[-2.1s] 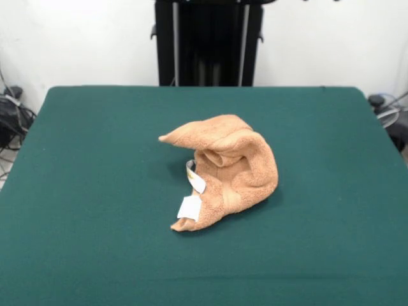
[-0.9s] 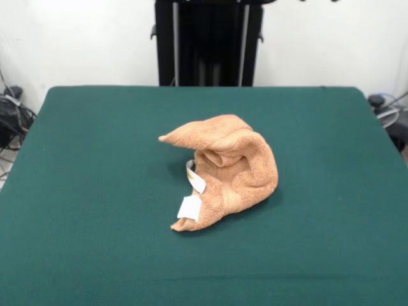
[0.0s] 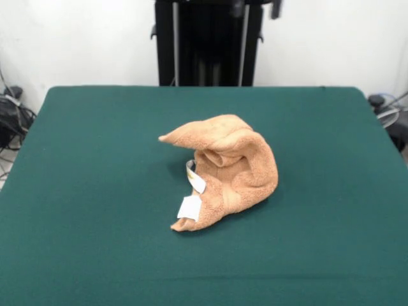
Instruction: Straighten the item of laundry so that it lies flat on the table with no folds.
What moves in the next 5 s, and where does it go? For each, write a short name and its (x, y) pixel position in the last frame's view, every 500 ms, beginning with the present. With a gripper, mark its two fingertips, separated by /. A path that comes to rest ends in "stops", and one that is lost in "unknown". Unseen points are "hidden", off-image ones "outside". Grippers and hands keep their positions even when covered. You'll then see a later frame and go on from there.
gripper: (280, 16)/(253, 15) (228, 27)/(200, 25) (212, 44)/(183, 42) (208, 82)/(179, 82) (209, 100)/(182, 100) (205, 110)/(179, 111) (206, 126)/(181, 127) (210, 137)/(185, 139) (214, 141)/(190, 143) (207, 134)/(182, 135) (191, 115)/(166, 114)

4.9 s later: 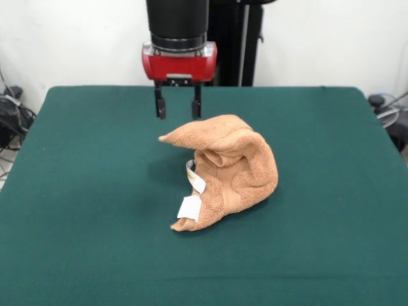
orange towel: (229, 170) (229, 170) (229, 170) (229, 170) (229, 170) (229, 170) (231, 171) (234, 172) (238, 173) (243, 173) (244, 173)
gripper: (194, 118)/(169, 118) (179, 107)/(154, 105) (166, 111)/(142, 109) (168, 116)/(145, 114) (172, 117)/(151, 115) (181, 118)/(161, 116) (198, 127)/(177, 127) (210, 136)/(190, 137) (220, 139)/(199, 141) (232, 139)/(211, 142) (236, 140)/(215, 143)

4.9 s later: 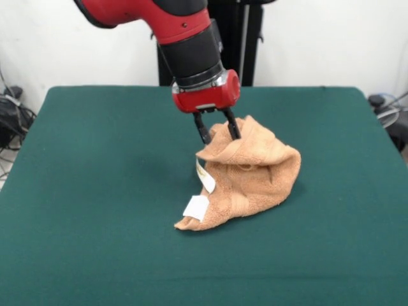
orange towel: (244, 173) (244, 173) (249, 173) (250, 175) (251, 175) (251, 175) (252, 175) (258, 166) (265, 168) stops
gripper: (236, 139)/(215, 143) (237, 142)/(215, 145) (250, 145)/(228, 148) (259, 146)/(236, 150) (266, 146)/(243, 150) (261, 147)/(238, 150) (268, 152)/(243, 155) (266, 157)/(240, 160) (265, 157)/(239, 160) (257, 155)/(232, 158) (246, 135)/(223, 136)

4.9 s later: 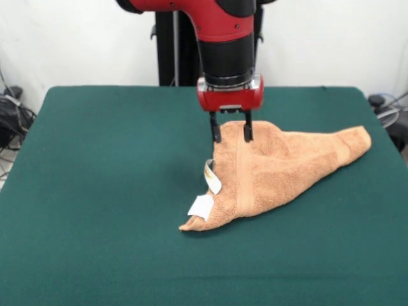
gripper: (247, 142)/(225, 143) (237, 106)/(215, 106) (218, 100)/(196, 98) (208, 107)/(186, 105) (207, 107)/(186, 105) (207, 107)/(186, 105) (203, 118)/(182, 115) (205, 118)/(186, 115) (214, 108)/(195, 106) (218, 104)/(200, 102) (222, 104)/(204, 102)

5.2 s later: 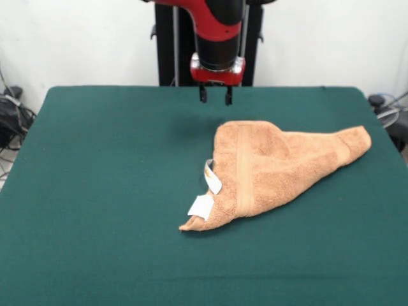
gripper: (226, 104)/(208, 103) (230, 104)/(212, 103) (231, 103)/(213, 101) (233, 102)/(215, 101) (237, 107)/(219, 106) (239, 110)/(222, 109) (239, 110)/(222, 109) (239, 110)/(222, 109) (240, 111)/(223, 110) (241, 111)/(224, 111) (241, 121)/(223, 121)

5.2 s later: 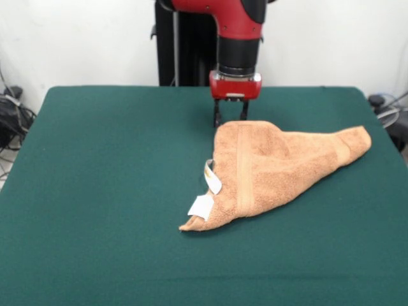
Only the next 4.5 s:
gripper: (241, 127)/(222, 126) (241, 129)/(222, 129) (242, 132)/(223, 132) (241, 135)/(222, 135) (243, 135)/(224, 135) (248, 136)/(228, 137) (248, 138)/(230, 138) (242, 139)/(242, 139) (246, 140)/(246, 140) (261, 142)/(261, 142)

